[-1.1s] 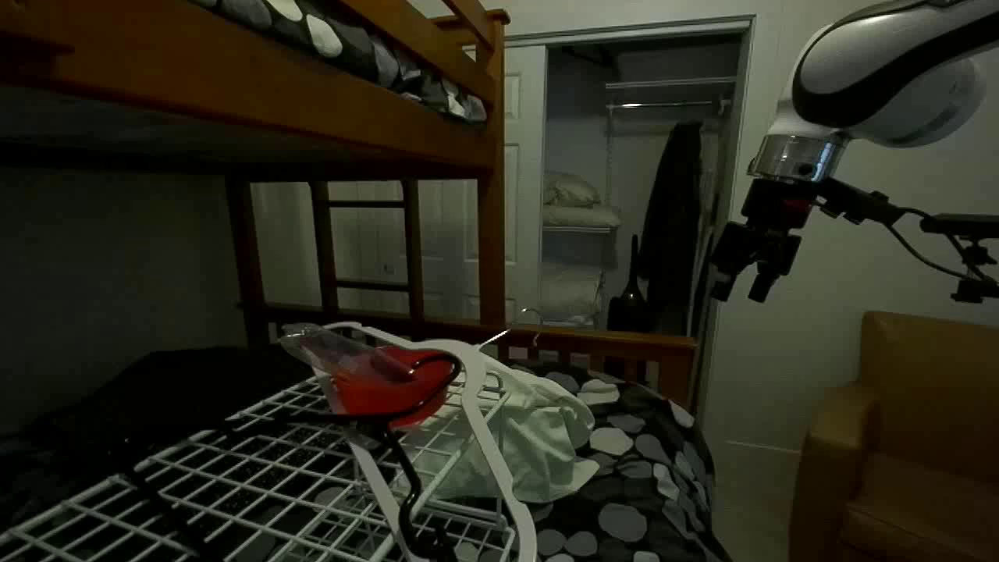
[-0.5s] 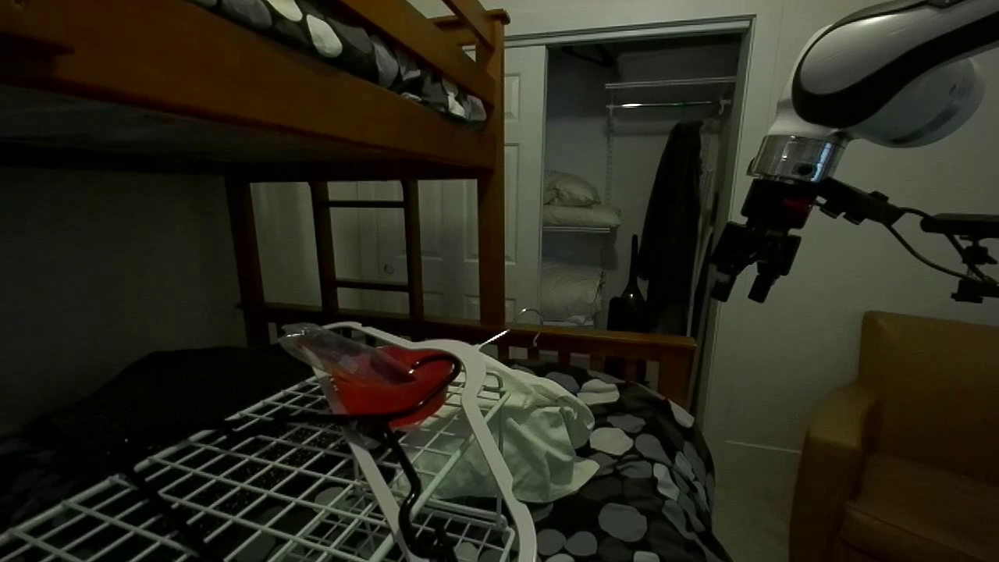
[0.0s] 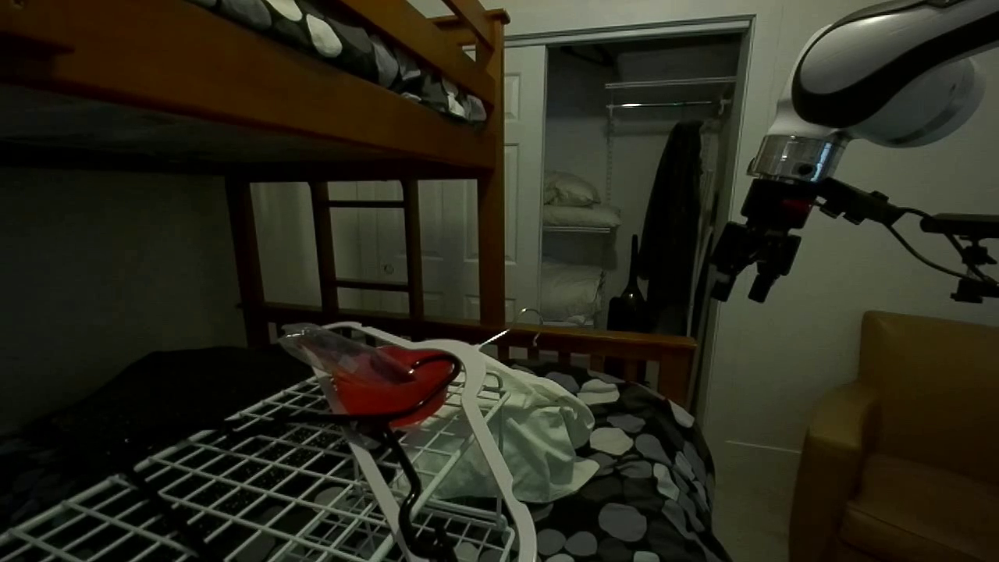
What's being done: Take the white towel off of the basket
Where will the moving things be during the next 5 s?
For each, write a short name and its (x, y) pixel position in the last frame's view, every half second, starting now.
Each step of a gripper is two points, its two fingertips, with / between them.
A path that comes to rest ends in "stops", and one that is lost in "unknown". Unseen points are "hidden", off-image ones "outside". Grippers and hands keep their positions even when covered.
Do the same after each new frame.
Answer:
white towel: (517, 426) (517, 426) (517, 426) (517, 426) (517, 426) (517, 426) (517, 426) (516, 416) (522, 395) (550, 379) (596, 350)
gripper: (754, 301)/(721, 301) (749, 299)/(716, 299) (632, 310)/(613, 319) (561, 335)/(549, 356) (517, 332)/(498, 348) (495, 345)/(481, 357) (478, 367)/(476, 369) (478, 348)/(478, 348) (537, 246)/(537, 246) (563, 210)/(563, 210) (619, 179)/(619, 179)

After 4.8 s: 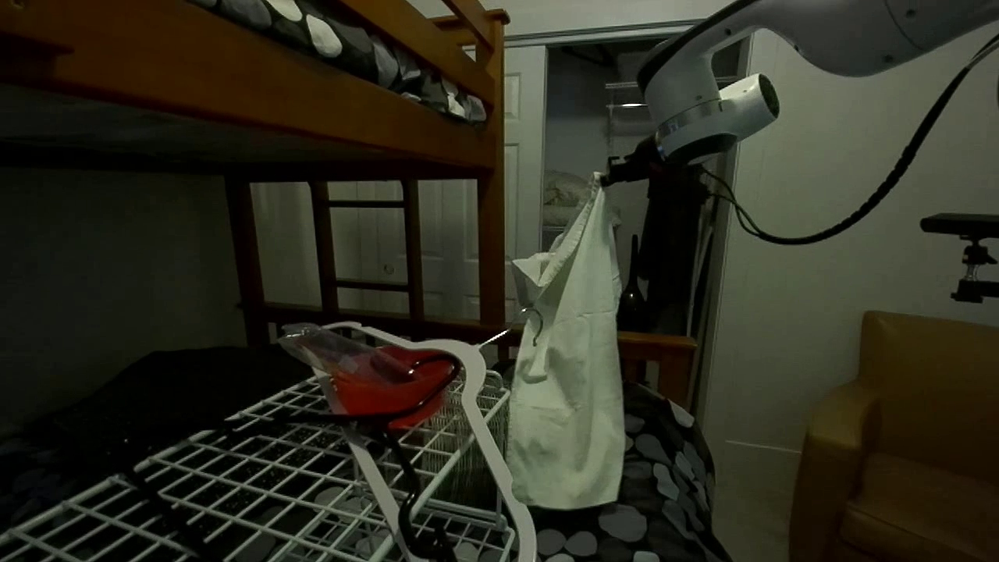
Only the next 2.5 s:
white towel: (570, 362) (634, 331) (634, 314) (630, 297) (617, 328) (603, 371)
gripper: (603, 183)/(603, 183) (622, 180)/(621, 180) (638, 152)/(638, 152) (623, 139)/(623, 139) (604, 196)/(604, 196) (609, 263)/(595, 258)

